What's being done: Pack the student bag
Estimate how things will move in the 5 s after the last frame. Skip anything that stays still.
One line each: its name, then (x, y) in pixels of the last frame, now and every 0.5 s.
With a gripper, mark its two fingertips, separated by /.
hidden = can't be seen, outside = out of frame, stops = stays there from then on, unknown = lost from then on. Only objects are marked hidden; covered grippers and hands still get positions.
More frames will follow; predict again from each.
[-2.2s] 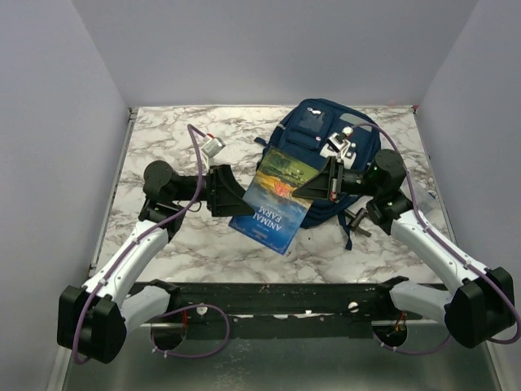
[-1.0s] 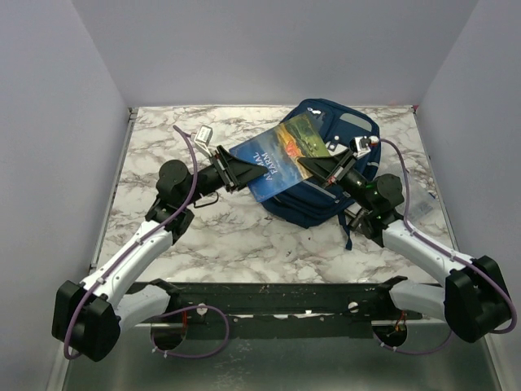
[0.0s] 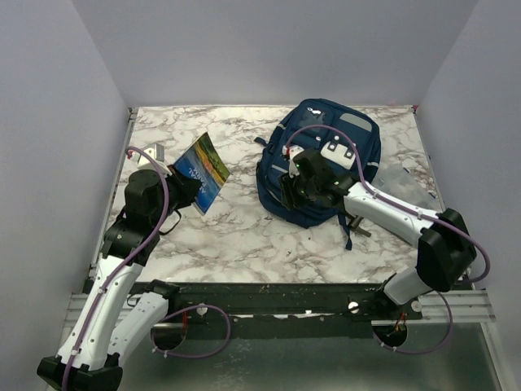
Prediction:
Animal Farm book: (200, 173) (204, 181) (207, 185) (211, 188) (235, 190) (271, 189) (287, 178) hidden hidden (309, 164) (308, 169)
robot's left gripper: (198, 181)/(199, 181) (202, 191)/(203, 190) (205, 192)/(206, 192) (208, 195)/(209, 194) (235, 197)/(235, 197) (259, 193)/(259, 192) (277, 173)/(277, 172) (296, 161)/(296, 161) (307, 149)/(308, 145) (301, 168)/(312, 153) (294, 184)/(302, 170)
robot's right gripper: (285, 201)/(295, 196) (290, 207)/(294, 204) (289, 207)/(298, 201) (292, 187)/(292, 187) (295, 162)/(295, 162) (293, 150)/(293, 150) (290, 146)/(290, 146) stops

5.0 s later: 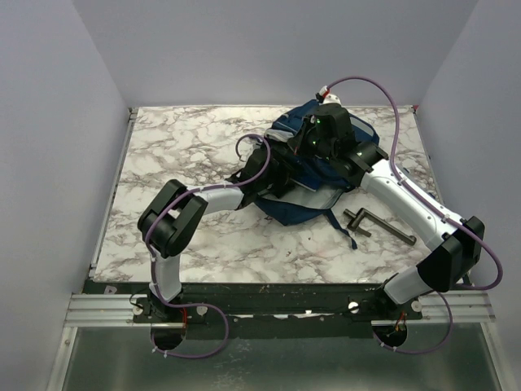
navy blue backpack: (313, 162) (313, 160) (312, 162) (310, 163) (308, 164) (309, 164) (294, 147) (292, 147) (292, 147) (294, 150) (296, 164)
robot's left gripper: (294, 184)/(303, 168) (307, 162)/(308, 162) (297, 180)/(305, 170) (265, 191)/(275, 179) (263, 199)/(278, 189) (255, 210)/(273, 204) (259, 198)/(259, 198) (239, 183)/(252, 175) (240, 173)/(250, 168) (249, 169)/(249, 169) (277, 198)/(277, 198)
robot's right gripper: (290, 142)/(290, 142) (289, 145)/(289, 145) (289, 149)/(289, 149) (278, 162)/(288, 161) (335, 175)/(349, 181) (333, 183)/(346, 189) (310, 169)/(323, 171) (314, 177)/(329, 181) (306, 189)/(320, 193) (314, 187)/(329, 190) (321, 190)/(338, 198)

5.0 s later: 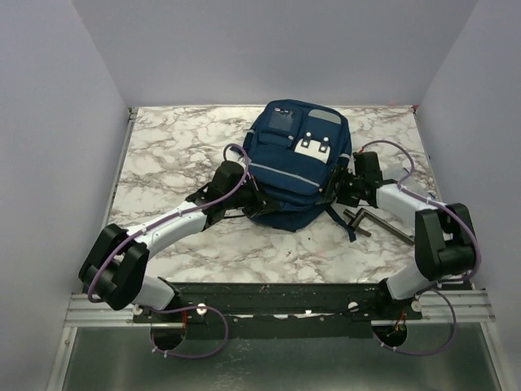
navy blue backpack: (296, 164) (292, 164) (293, 163) (294, 163) (298, 160) (301, 157) (302, 155) (303, 152) (304, 151) (304, 151) (301, 166)
robot's left gripper: (280, 207)/(281, 207) (230, 184)/(243, 179) (190, 181)/(204, 168) (209, 184)/(217, 171) (221, 176)/(226, 169) (237, 166)/(244, 167) (251, 168)/(256, 172) (256, 157)/(262, 160) (262, 155)/(265, 156) (260, 159)/(260, 159) (252, 188)/(252, 188)
robot's right gripper: (320, 193)/(336, 200) (302, 178)/(323, 176) (247, 211)/(262, 196) (258, 205)/(258, 205) (270, 194)/(270, 194) (284, 186)/(284, 186) (292, 176)/(292, 176) (295, 173)/(295, 173) (296, 170)/(296, 170) (295, 173)/(295, 173) (272, 212)/(279, 202)

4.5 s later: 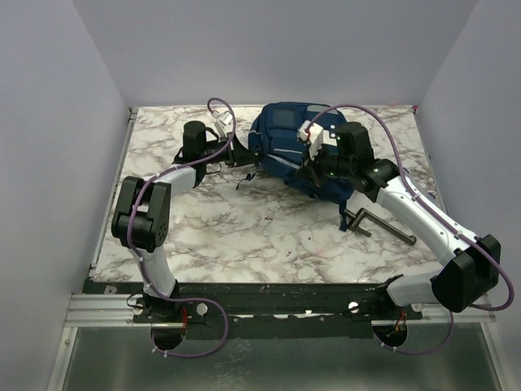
navy blue backpack: (304, 151) (301, 166) (298, 172) (295, 177) stops
robot's left gripper: (260, 158)/(260, 158) (252, 188)/(252, 188) (247, 206)/(247, 206) (260, 215)/(260, 215) (260, 224)/(265, 223) (236, 215)/(244, 208) (240, 210)/(248, 201) (256, 199)/(256, 199) stops
robot's right gripper: (295, 172)/(295, 172) (272, 211)/(279, 202) (251, 185)/(271, 186) (246, 178)/(257, 182) (266, 207)/(285, 208) (252, 233)/(267, 232) (253, 227)/(267, 229) (255, 226)/(257, 227) (254, 218)/(264, 222) (257, 216)/(268, 221) (266, 219)/(266, 219)

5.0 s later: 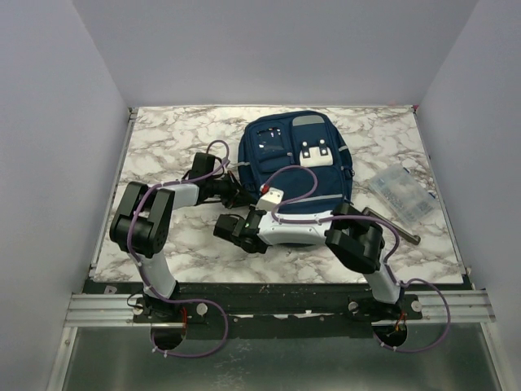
navy blue backpack: (296, 176) (293, 175) (291, 178) (291, 178) (282, 176) (282, 176) (282, 175) (282, 174) (281, 173) stops
robot's left gripper: (256, 201)/(256, 201) (249, 189)/(249, 189) (234, 195)/(242, 186) (253, 223)/(259, 217) (232, 207)/(232, 207) (217, 197)/(224, 192) (242, 206)/(252, 218) (264, 216)/(268, 231) (261, 207)/(268, 229) (269, 212)/(272, 224) (257, 209)/(257, 209)
robot's right gripper: (266, 219)/(266, 219) (262, 239)/(262, 239) (259, 240)/(259, 240) (260, 237)/(260, 237) (278, 239)/(278, 239) (287, 232)/(287, 232) (280, 227)/(280, 227) (282, 223)/(282, 223) (282, 224)/(282, 224) (281, 224)/(281, 224) (286, 219)/(286, 219)

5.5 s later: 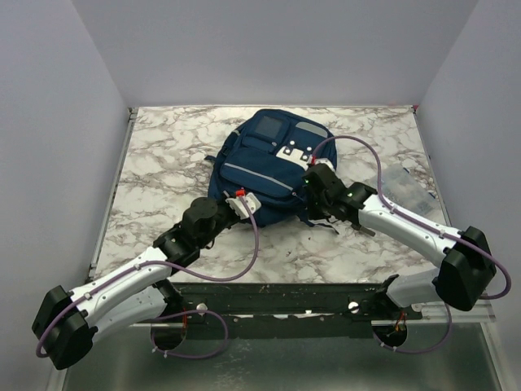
navy blue backpack: (272, 166) (268, 164) (265, 164) (262, 164) (255, 157) (268, 117) (278, 109) (310, 127) (323, 134) (325, 131) (326, 130)
robot's left gripper: (240, 195)/(240, 195) (234, 191)/(234, 191) (231, 186)/(231, 186) (228, 187)/(228, 187) (222, 178)/(227, 182) (147, 136)/(184, 142) (197, 145)/(225, 147) (249, 124)/(265, 120) (313, 102)/(329, 97) (330, 90)/(332, 89) (321, 83)/(322, 83)
robot's right gripper: (312, 211)/(312, 211) (322, 195)/(322, 195) (283, 204)/(305, 187) (251, 218)/(266, 191) (255, 186)/(255, 186) (272, 107)/(274, 106) (279, 89)/(283, 88) (326, 113)/(330, 113) (337, 125)/(342, 125) (321, 121)/(357, 120) (350, 75)/(384, 79)

